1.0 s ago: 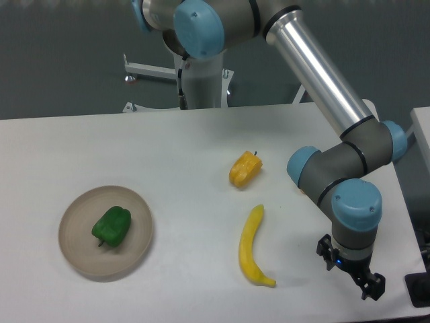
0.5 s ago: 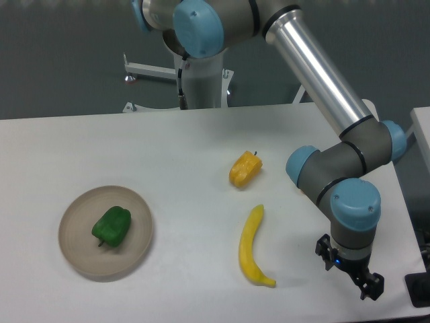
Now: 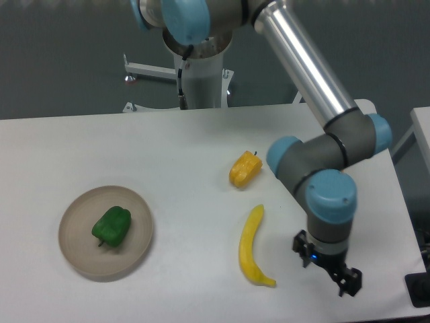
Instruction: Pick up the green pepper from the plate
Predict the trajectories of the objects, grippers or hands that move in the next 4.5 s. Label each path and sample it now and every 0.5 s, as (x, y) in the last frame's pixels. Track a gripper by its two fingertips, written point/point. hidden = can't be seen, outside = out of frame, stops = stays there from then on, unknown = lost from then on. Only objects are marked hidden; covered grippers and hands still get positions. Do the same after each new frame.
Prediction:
green bell pepper: (112, 226) (112, 226) (112, 226) (112, 226) (112, 226) (112, 226) (110, 227) (109, 228) (120, 226) (144, 221)
gripper: (347, 294)/(313, 266) (280, 271)/(244, 249) (177, 241)/(139, 225) (144, 224)/(110, 208) (133, 223)/(101, 206) (131, 225)/(99, 208) (128, 227)/(96, 210) (120, 225)/(104, 217) (124, 227)/(109, 218) (176, 215)/(163, 204)

